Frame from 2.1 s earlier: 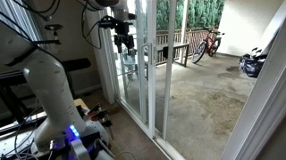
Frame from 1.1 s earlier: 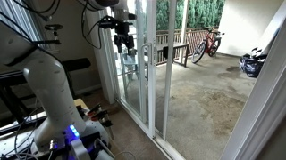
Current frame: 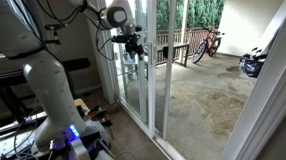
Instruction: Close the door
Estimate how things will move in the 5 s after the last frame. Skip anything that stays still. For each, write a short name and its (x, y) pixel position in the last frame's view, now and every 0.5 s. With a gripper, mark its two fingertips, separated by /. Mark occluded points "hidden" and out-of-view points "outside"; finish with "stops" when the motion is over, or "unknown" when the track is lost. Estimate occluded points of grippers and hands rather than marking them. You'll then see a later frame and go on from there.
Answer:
gripper: (141, 60)/(133, 59) (139, 64)/(131, 62) (138, 63)/(130, 62) (137, 64)/(129, 62) (136, 64)/(129, 62) (139, 60)/(131, 59) (143, 57)/(136, 58) (145, 56)/(139, 57) (145, 59)/(139, 60) (144, 58)/(137, 60) (144, 55)/(138, 57)

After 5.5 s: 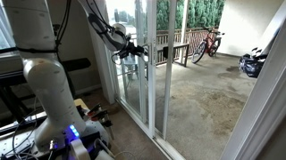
gripper: (147, 54)/(141, 56) (149, 54)/(143, 56) (148, 55)/(142, 56) (148, 56)/(142, 56) (148, 57)/(143, 57) (144, 55)/(139, 55) (147, 51)/(141, 52) (147, 51)/(141, 52) (148, 53)/(142, 52) (149, 50)/(143, 48) (149, 50)/(143, 48)

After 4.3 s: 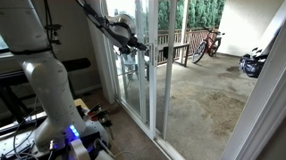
white-framed sliding glass door: (136, 60) (137, 60) (137, 60) (137, 60) (137, 60) (137, 60) (137, 60) (137, 61) (138, 61) (141, 62) (145, 64)
gripper: (149, 52)/(142, 50) (149, 50)/(143, 48) (149, 50)/(143, 48) (152, 59)/(146, 57) (149, 62)/(143, 61) (147, 59)/(141, 58) (151, 54)/(145, 54) (152, 54)/(146, 53) (152, 56)/(146, 54) (155, 58)/(149, 54) (161, 60)/(156, 55)

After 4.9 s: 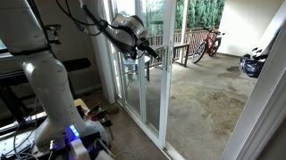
white-framed sliding glass door: (144, 64) (149, 65) (153, 67) (155, 68) (158, 70) (162, 71) (165, 72) stops
gripper: (159, 59)/(155, 55) (168, 62)/(163, 57) (173, 62)/(168, 57) (177, 62)/(172, 55) (183, 64)/(178, 56) (189, 66)/(183, 58) (194, 67)/(187, 59) (194, 69)/(187, 62) (192, 71)/(185, 65) (193, 72)/(185, 65) (191, 76)/(184, 69)

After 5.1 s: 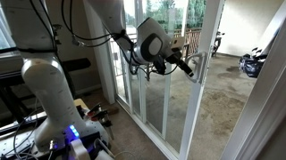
gripper: (192, 76)/(184, 69) (194, 75)/(187, 68) (189, 82)/(183, 73) (198, 110)/(192, 96) (198, 103)/(189, 92) (184, 83)/(175, 76) (186, 72)/(176, 66) (192, 73)/(182, 66) (193, 76)/(184, 68) (194, 77)/(185, 70) (194, 79)/(184, 71)

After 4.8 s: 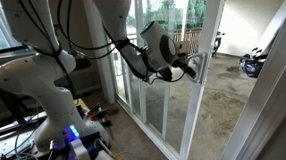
gripper: (194, 77)/(185, 70) (207, 93)/(196, 82) (215, 99)/(201, 88) (192, 83)/(182, 76) (188, 80)/(178, 73) (189, 75)/(179, 68) (190, 74)/(180, 67) (192, 75)/(182, 67) (195, 72)/(185, 65) (200, 75)/(189, 68) (213, 98)/(198, 89)

